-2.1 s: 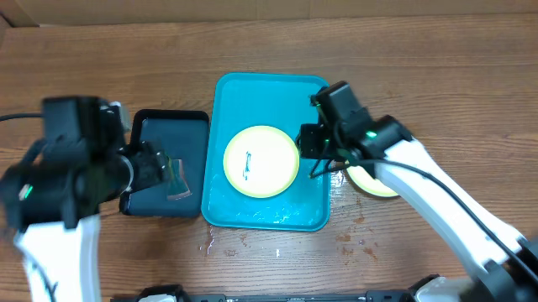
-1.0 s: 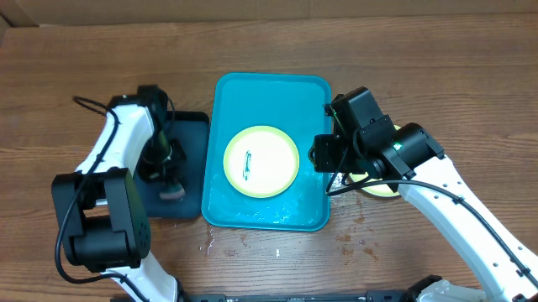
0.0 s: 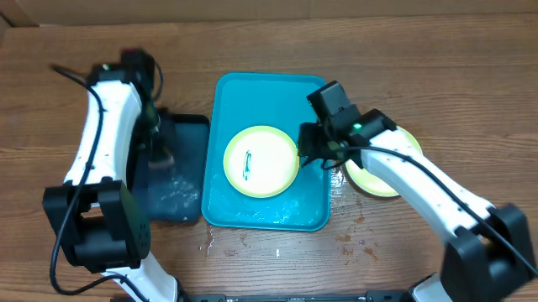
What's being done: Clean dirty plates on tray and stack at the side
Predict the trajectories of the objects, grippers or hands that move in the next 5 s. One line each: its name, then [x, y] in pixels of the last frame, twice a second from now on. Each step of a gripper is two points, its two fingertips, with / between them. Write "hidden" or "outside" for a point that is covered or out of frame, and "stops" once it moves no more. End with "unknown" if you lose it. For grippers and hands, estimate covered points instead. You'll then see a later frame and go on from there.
yellow plate: [261, 161] [261, 161] [261, 164] [261, 165] [260, 166] [260, 166] [257, 165] [259, 164] [262, 163] [262, 163] [252, 154]
green sponge: [160, 153] [206, 128] [260, 156] [235, 174] [245, 178] [256, 181] [238, 174] [253, 166] [253, 162] [204, 165] [180, 174]
robot's left gripper: [158, 148]/[158, 148] [208, 121]/[209, 120] [261, 151]/[261, 151] [227, 167]/[227, 167] [278, 157]/[278, 157] [277, 182]/[277, 182] [222, 175]/[222, 175] [252, 152]/[252, 152] [274, 164]/[274, 164] [191, 148]/[191, 148] [167, 178]/[185, 173]
robot's right gripper: [298, 145]/[316, 146] [296, 163]/[300, 163] [298, 165]/[298, 165] [297, 167]/[297, 167] [298, 167]/[298, 167] [300, 168]/[300, 168] [294, 170]/[294, 170] [297, 169]/[298, 169] stops

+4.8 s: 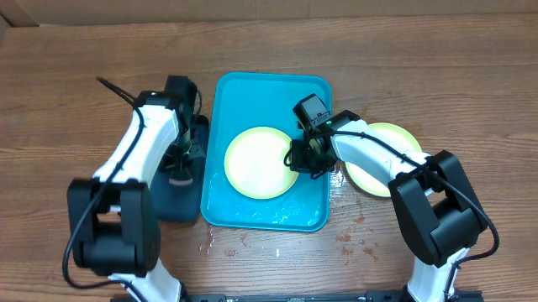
yellow plate: [262, 163] [237, 142] [198, 133] [140, 143] [143, 145] [147, 147] [150, 148] [209, 104] [364, 105] [375, 137] [383, 157]
robot's left gripper: [178, 167]/[180, 167] [137, 158]/[180, 139] [101, 154]/[155, 131] [92, 178]/[148, 156] stops
robot's right gripper: [299, 169]/[299, 169] [302, 167]/[302, 167] [218, 113]/[218, 113] [191, 135]/[191, 135] [191, 139]/[191, 138] [188, 143]/[189, 143] [188, 141]/[188, 141] [256, 101]/[256, 101] [402, 129]/[402, 129] [411, 176]/[411, 176] [410, 177]/[430, 188]

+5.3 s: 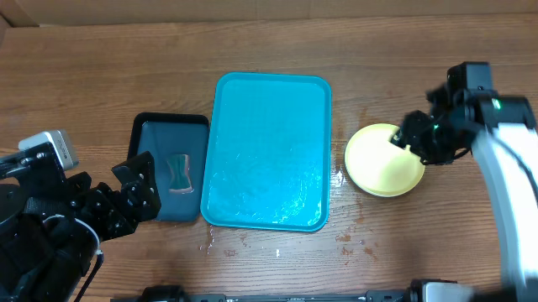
robot's left gripper: [93, 178]/[150, 156] [93, 177]/[150, 156] [94, 177]/[150, 156] [94, 177]/[150, 156] [94, 177]/[150, 156] [94, 177]/[150, 156] [94, 177]/[150, 156] [109, 130]/[164, 118] [136, 159]/[185, 157] [144, 173]/[188, 170] [155, 180]/[194, 175]
robot's right gripper: [387, 139]/[408, 147] [361, 170]/[403, 151] [393, 159]/[444, 145] [384, 179]/[428, 172] [377, 175]/[419, 166] stops

